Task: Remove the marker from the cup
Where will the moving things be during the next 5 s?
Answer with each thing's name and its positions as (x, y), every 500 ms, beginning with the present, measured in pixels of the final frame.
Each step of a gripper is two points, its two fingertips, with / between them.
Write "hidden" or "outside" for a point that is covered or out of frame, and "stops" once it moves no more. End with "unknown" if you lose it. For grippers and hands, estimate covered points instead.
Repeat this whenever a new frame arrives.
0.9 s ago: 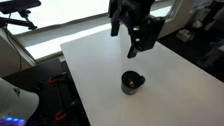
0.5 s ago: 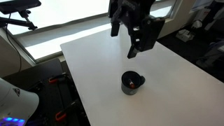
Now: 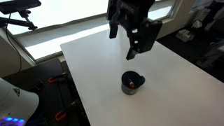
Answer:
marker with red cap: (131, 83) (131, 83) (131, 83) (131, 83) (131, 83) (131, 83) (131, 83) (131, 83) (128, 83) (126, 83) (124, 76)
dark mug: (132, 83) (132, 83) (132, 83) (132, 83) (132, 83) (132, 83) (132, 83) (132, 83) (130, 83) (129, 84) (127, 82)
gripper: (131, 57)/(114, 39) (125, 71)/(105, 57) (129, 83)/(109, 74) (130, 83)/(109, 74) (140, 73)/(120, 68) (138, 77)/(121, 71) (140, 83)/(125, 77) (137, 87)/(123, 81) (131, 88)/(127, 86) (126, 89)/(122, 87) (126, 81)/(122, 79)

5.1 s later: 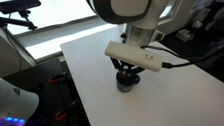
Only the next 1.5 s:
marker with red cap: (124, 73) (116, 57) (106, 56) hidden
gripper: (125, 78)/(121, 76) (118, 64)/(114, 63) (106, 60)/(103, 59) (101, 68)/(98, 67)

